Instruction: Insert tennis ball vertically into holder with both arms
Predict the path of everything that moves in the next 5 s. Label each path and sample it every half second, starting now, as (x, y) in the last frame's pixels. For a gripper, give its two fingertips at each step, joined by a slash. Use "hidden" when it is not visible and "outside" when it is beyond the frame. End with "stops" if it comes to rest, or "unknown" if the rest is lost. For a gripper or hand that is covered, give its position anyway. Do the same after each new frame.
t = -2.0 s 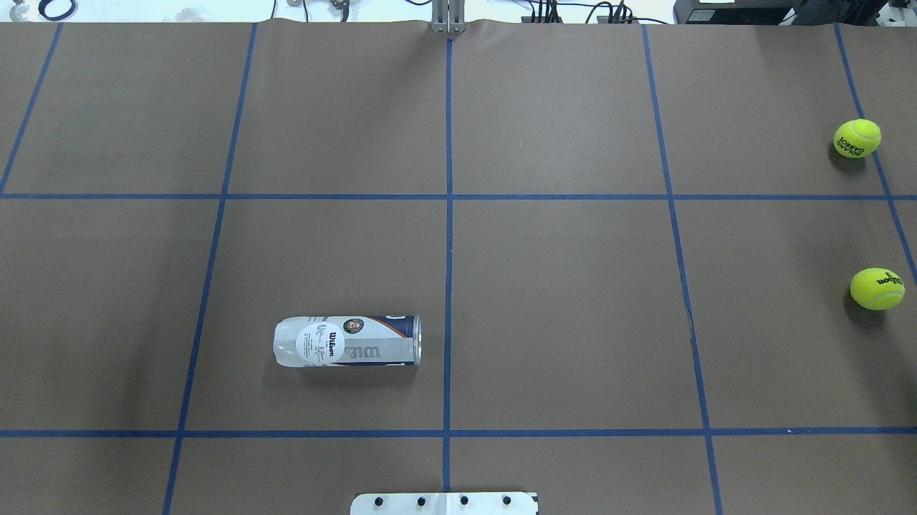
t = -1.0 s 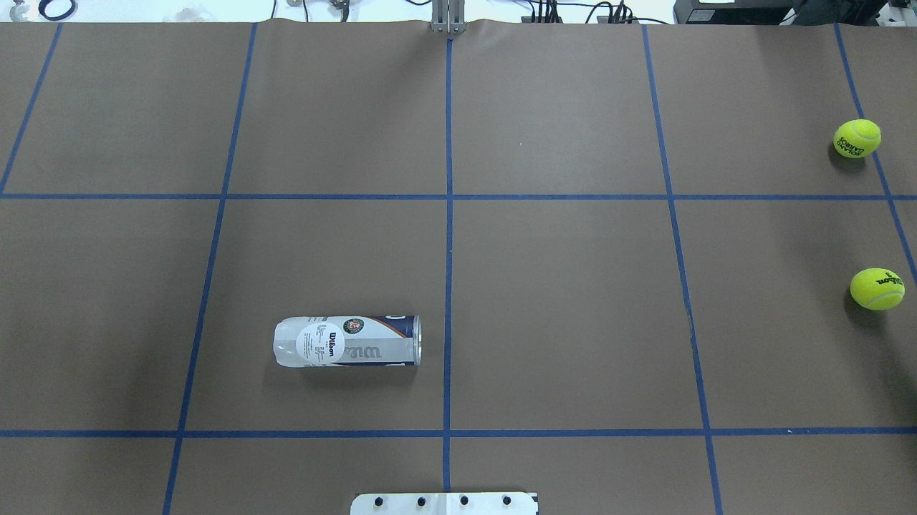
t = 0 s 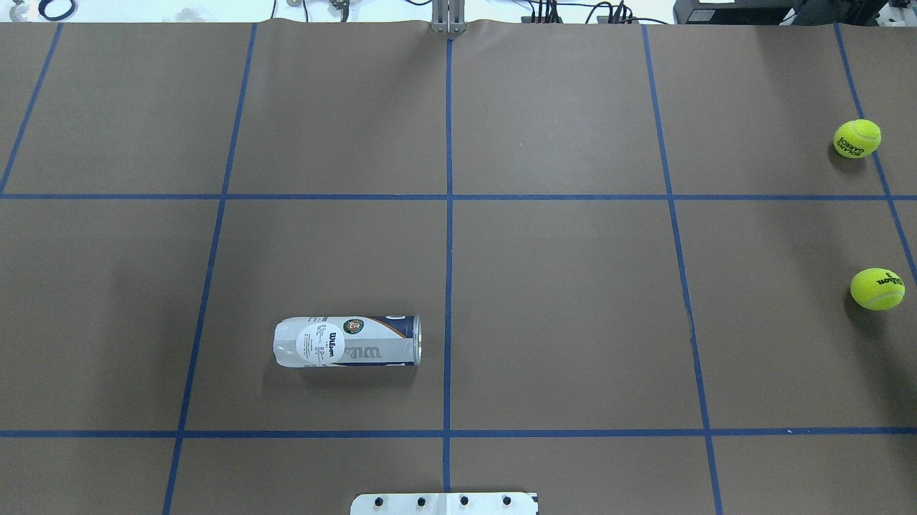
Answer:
clear tennis ball can: (347, 340) (347, 340) (347, 340) (347, 340) (347, 340) (347, 340) (347, 340) (347, 340) (347, 340) (349, 336) (359, 327)
robot's left gripper: outside (64, 77)/(91, 119) (247, 113)/(263, 163) (364, 201)/(374, 256) (401, 263)/(401, 321) (413, 295)/(410, 353) (412, 306)/(410, 363) (410, 313)/(408, 368) (413, 315)/(410, 370) (413, 313)/(411, 362) (422, 307)/(420, 352)

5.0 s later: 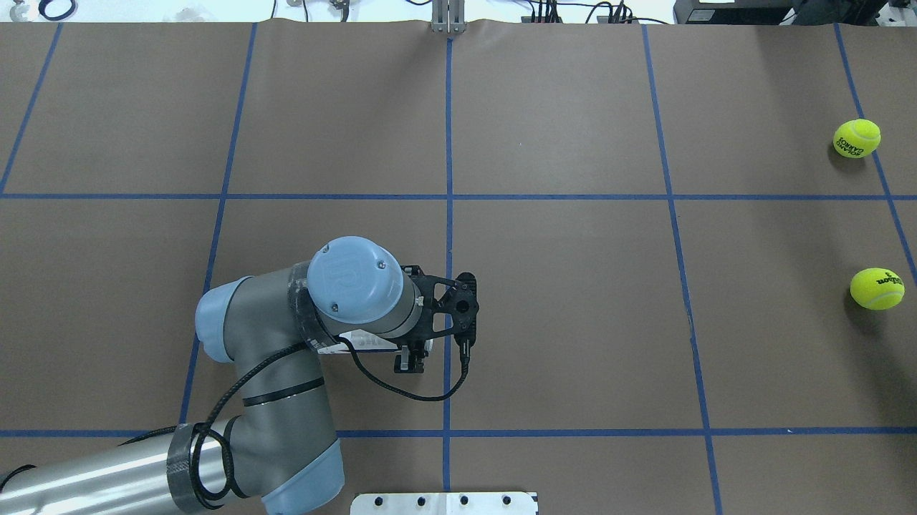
clear tennis ball can: (360, 326) (401, 301) (464, 266) (482, 215) (462, 166) (453, 150) (458, 166) (458, 191) (453, 208) (444, 211) (439, 211)
robot's left gripper: (423, 306)/(421, 351) (470, 259)/(475, 311) (518, 212)/(535, 269) (513, 147)/(540, 202) (468, 84)/(501, 132) (459, 85)/(489, 125) (458, 105)/(486, 145) (459, 142)/(484, 181) (456, 155)/(481, 194) (445, 152)/(475, 199) (434, 153)/(464, 201)

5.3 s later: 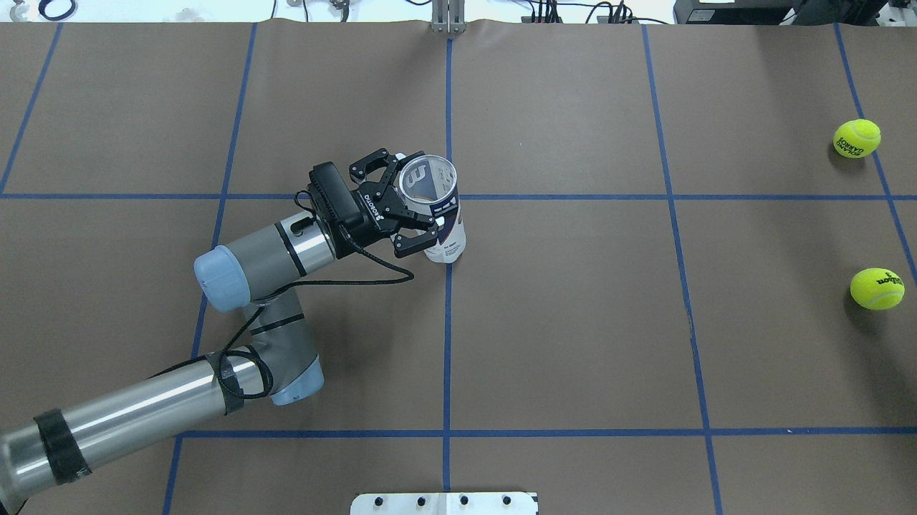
yellow tennis ball: (877, 289) (877, 289) (877, 289) (877, 289) (877, 289) (877, 289) (871, 285) (861, 278) (843, 262) (785, 203) (702, 165)
robot's left gripper: (426, 157)/(457, 205) (427, 163)/(458, 211) (435, 162)/(467, 210) (443, 173)/(474, 221) (444, 176)/(475, 223) (444, 176)/(475, 224) (445, 180)/(476, 227) stops
robot's right gripper: outside outside outside (912, 218)/outside (866, 233)/outside (849, 263)/(901, 259) (851, 289)/(902, 284) (846, 296)/(885, 291) (823, 277)/(858, 272) (769, 214)/(808, 212) (679, 161)/(721, 166)

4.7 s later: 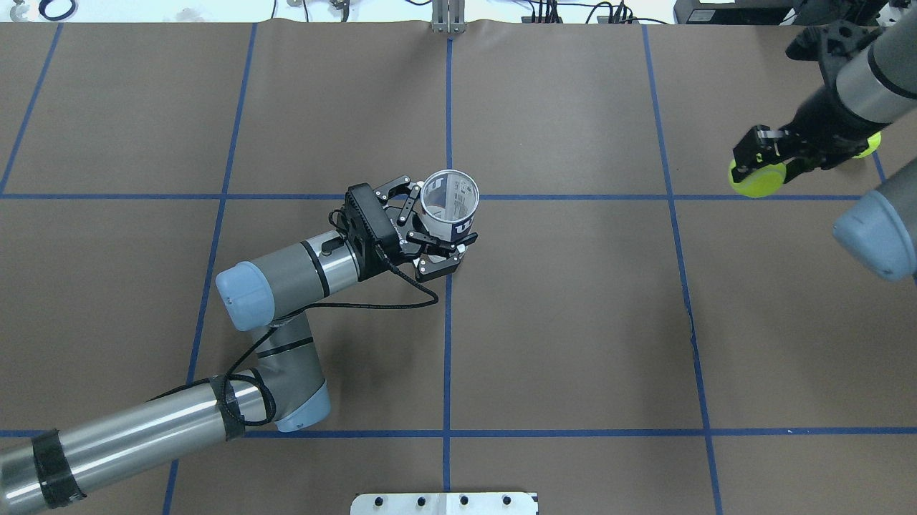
yellow tennis ball: (757, 175) (651, 155) (570, 157) (493, 161) (445, 180) (448, 227) (449, 251) stops
robot's right gripper: (732, 183)/(773, 183) (624, 155)/(668, 163) (526, 140)/(573, 155) (443, 140)/(492, 156) (416, 166)/(466, 179) (407, 160)/(475, 178) (406, 160)/(476, 178) (471, 145)/(540, 154) (620, 106)/(685, 98) (741, 77)/(794, 61) (802, 98)/(846, 80)

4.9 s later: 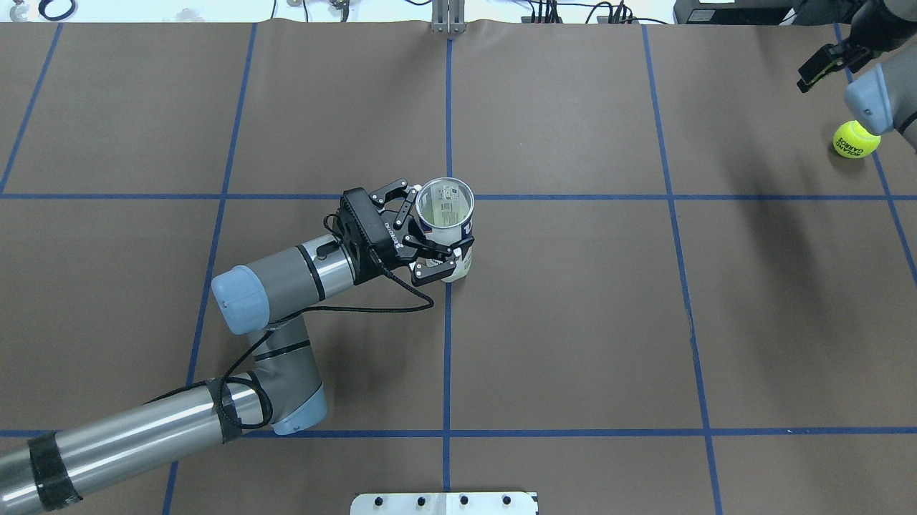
yellow tennis ball: (857, 139) (857, 139) (857, 139) (858, 129) (860, 116) (845, 94) (787, 84) (693, 103) (599, 121) (508, 163) (471, 180)
robot's right gripper: (792, 91)/(837, 73) (816, 118)/(861, 97) (825, 142)/(871, 116) (831, 157)/(876, 129) (834, 147)/(868, 127) (824, 111)/(858, 96) (781, 78)/(817, 75) (695, 77)/(732, 84) (572, 118)/(613, 134) (474, 161)/(522, 177) (443, 178)/(491, 193)

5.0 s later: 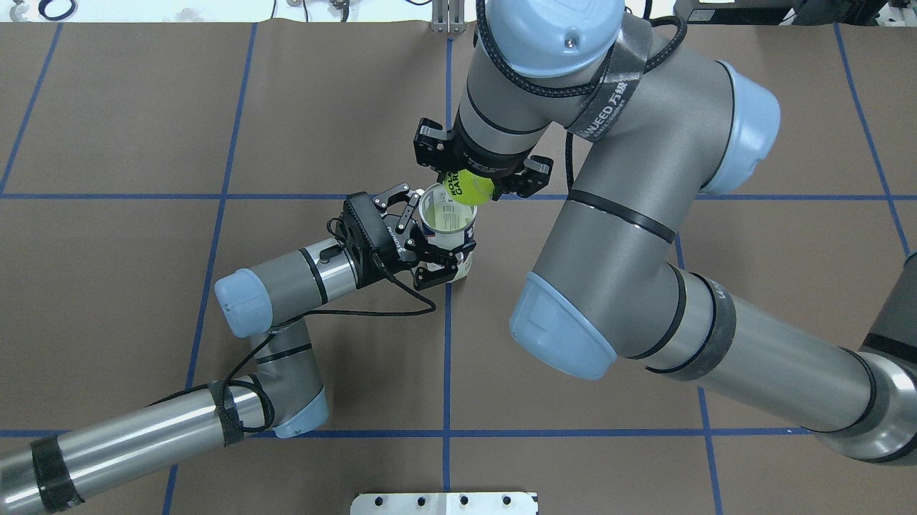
yellow tennis ball: (470, 180) (460, 186) (450, 230) (450, 231) (447, 232) (439, 233) (438, 234) (446, 236) stops
robot's left gripper: (445, 194)/(475, 242) (446, 193)/(476, 241) (447, 193)/(477, 241) (447, 191)/(477, 239) (442, 185)/(473, 233) (413, 187)/(443, 237) (400, 193)/(427, 246) (397, 187)/(425, 241) (322, 144)/(349, 197) (192, 85)/(223, 131) (5, 28)/(42, 63)
robot's right gripper: (442, 178)/(491, 193) (432, 175)/(485, 191) (422, 170)/(492, 191) (442, 165)/(511, 182) (567, 138)/(631, 138) (682, 122)/(744, 112) (752, 118)/(812, 105) (774, 118)/(832, 104) (850, 126)/(900, 114) outside outside

